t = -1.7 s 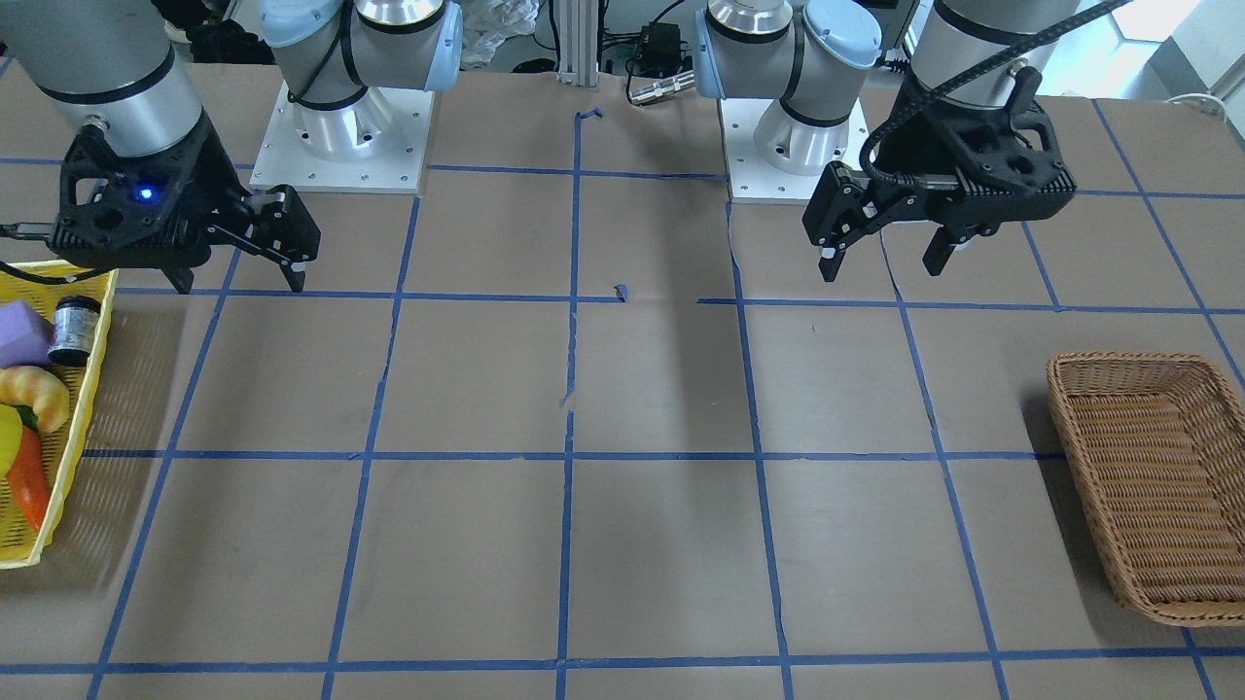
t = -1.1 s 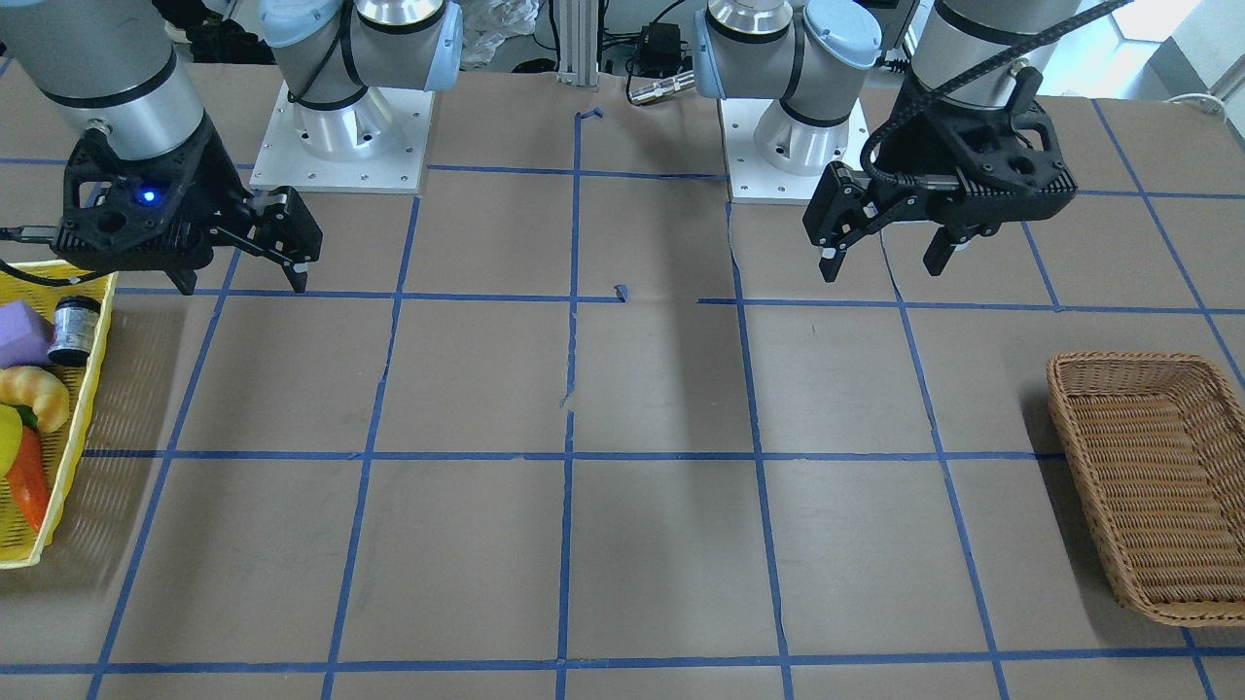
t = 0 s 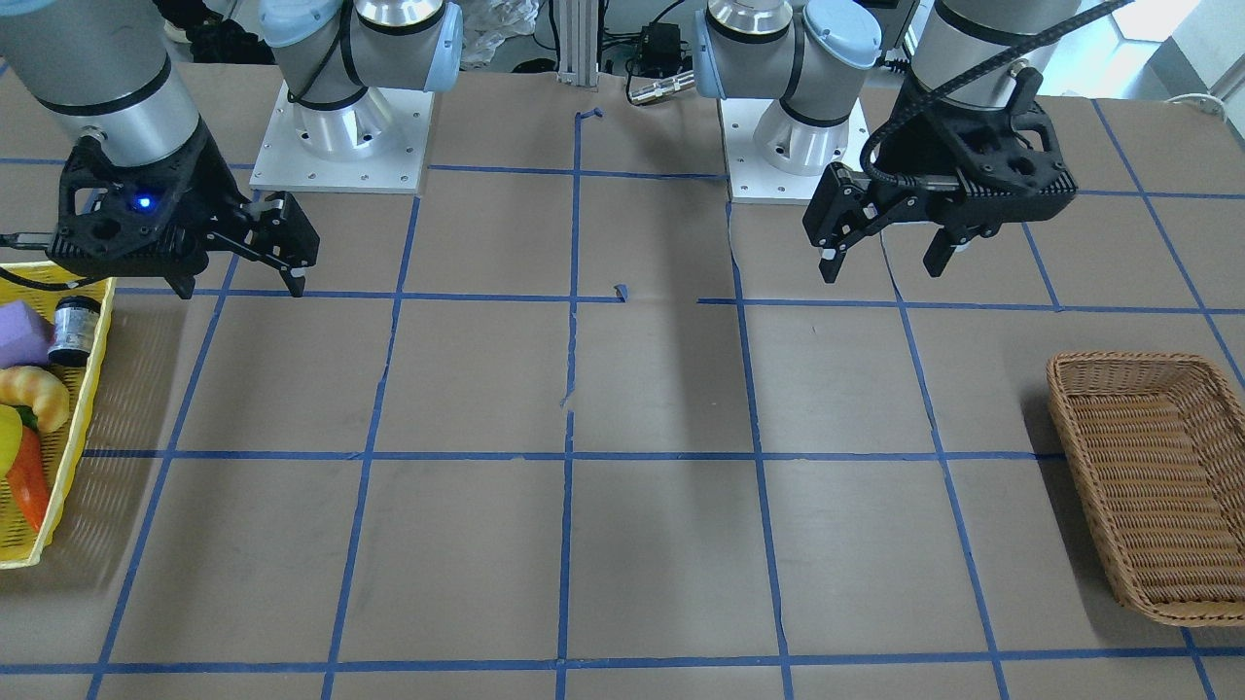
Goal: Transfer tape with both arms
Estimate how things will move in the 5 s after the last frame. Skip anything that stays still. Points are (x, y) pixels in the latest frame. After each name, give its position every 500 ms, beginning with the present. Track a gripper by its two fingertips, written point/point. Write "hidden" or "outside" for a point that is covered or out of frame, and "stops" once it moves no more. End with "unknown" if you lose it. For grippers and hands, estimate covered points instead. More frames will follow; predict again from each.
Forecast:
yellow tape roll: (4, 439) (4, 439) (4, 439) (4, 439) (4, 439) (4, 439) (4, 439) (4, 439) (3, 433) (1, 424) (25, 421)
robot's right gripper: (298, 291)/(196, 292) (301, 291)/(199, 293) (301, 291)/(199, 293) (298, 291)/(196, 293) (301, 290)/(200, 292) (276, 296)/(174, 296) (71, 328)/outside outside outside (17, 409)/outside outside

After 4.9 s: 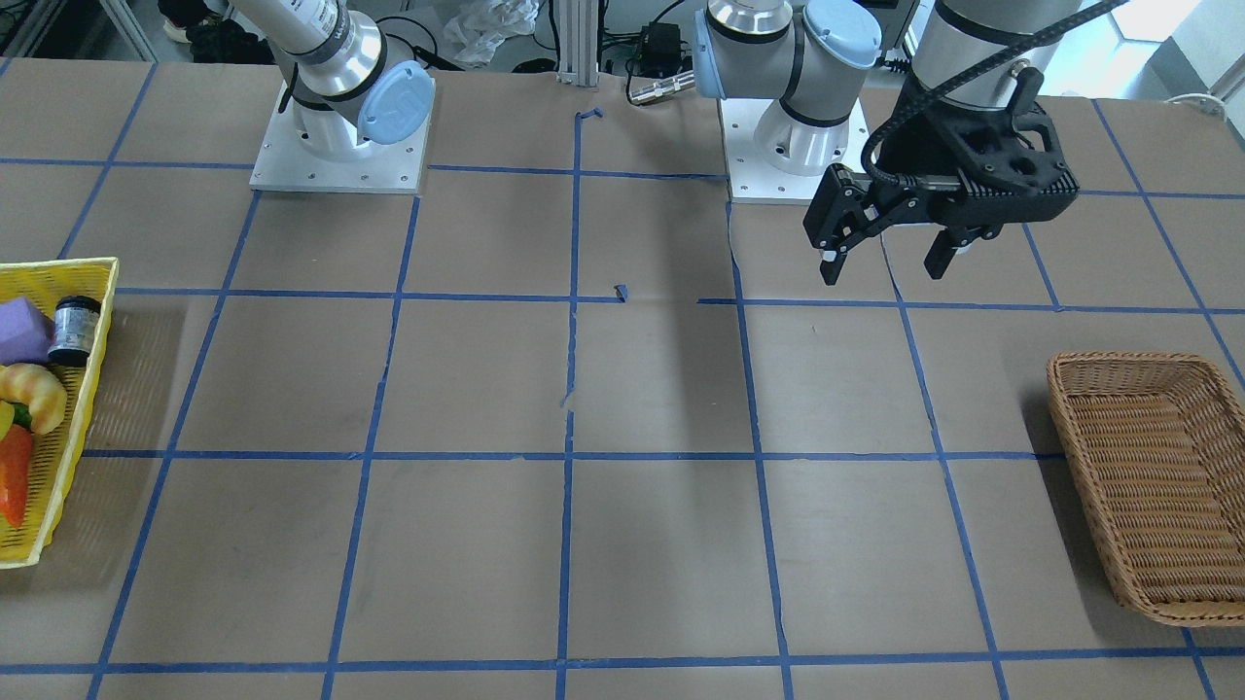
yellow tape roll: (0, 418) (102, 431) (204, 443) (311, 448) (440, 426) (568, 403) stops
robot's left gripper: (926, 273)/(831, 279) (926, 273)/(831, 279) (926, 273)/(831, 279) (926, 273)/(831, 279) (926, 273)/(831, 280) (926, 274)/(831, 280) (925, 274)/(830, 280) (923, 305)/(829, 312) (791, 355)/(705, 359) (683, 387)/(605, 384) (645, 394)/(576, 391)
robot's right gripper: outside outside (55, 393)/(32, 393) (397, 443)/(379, 438) (578, 435)/(563, 428) (612, 417)/(597, 410) (619, 412)/(590, 399) (542, 445)/(467, 422) (273, 413)/(176, 396) (223, 376)/(120, 355) (292, 349)/(189, 337)

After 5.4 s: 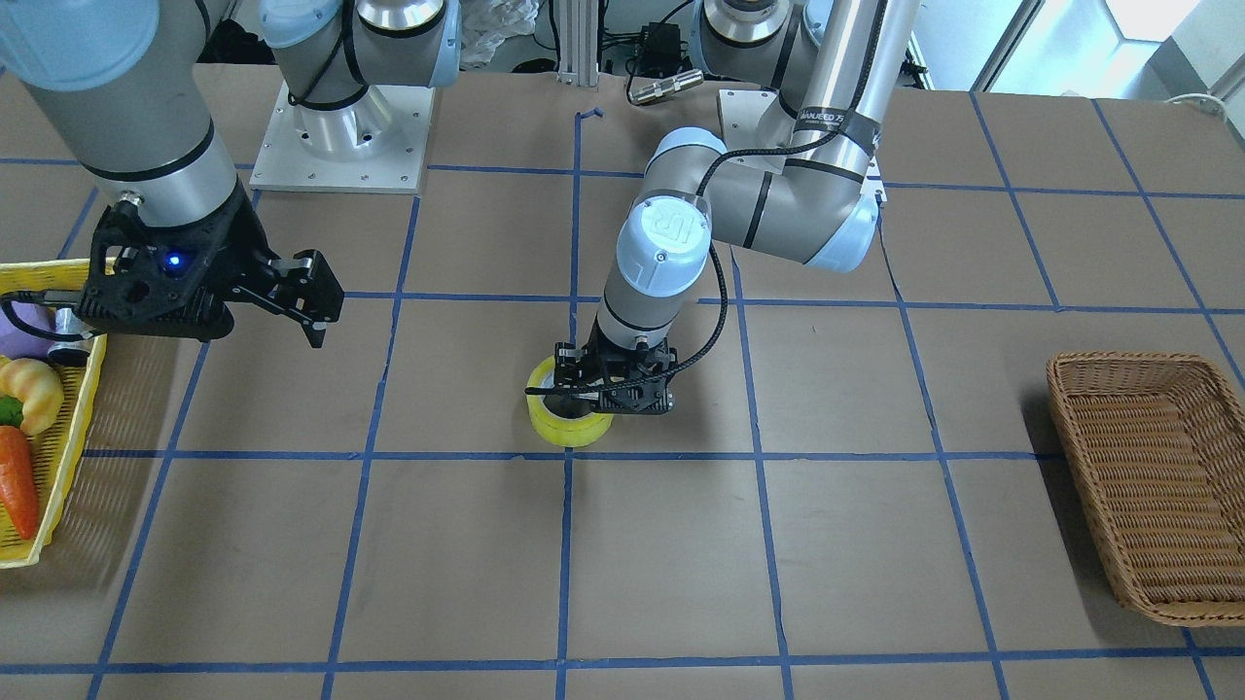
yellow tape roll: (572, 399) (568, 397) (733, 402) (920, 409) (1106, 415) (1147, 441) (1154, 467) stops
robot's left gripper: (632, 395)/(573, 393) (616, 395)/(591, 395) (661, 419)/(644, 419) (890, 440)/(870, 440) (1152, 426)/(1134, 424) (1233, 446)/(1215, 443) (1209, 470)/(1191, 466) (1235, 452)/(1175, 443) (1019, 369)/(953, 373) (852, 291)/(786, 295) (860, 292)/(786, 297)
robot's right gripper: (317, 341)/(216, 335) (322, 340)/(218, 338) (324, 341)/(221, 340) (325, 342)/(222, 340) (325, 341)/(224, 338) (325, 340)/(224, 338) (326, 340)/(225, 338) (324, 337)/(222, 334) (329, 330)/(228, 328) (338, 301)/(236, 302) (343, 300)/(242, 302)

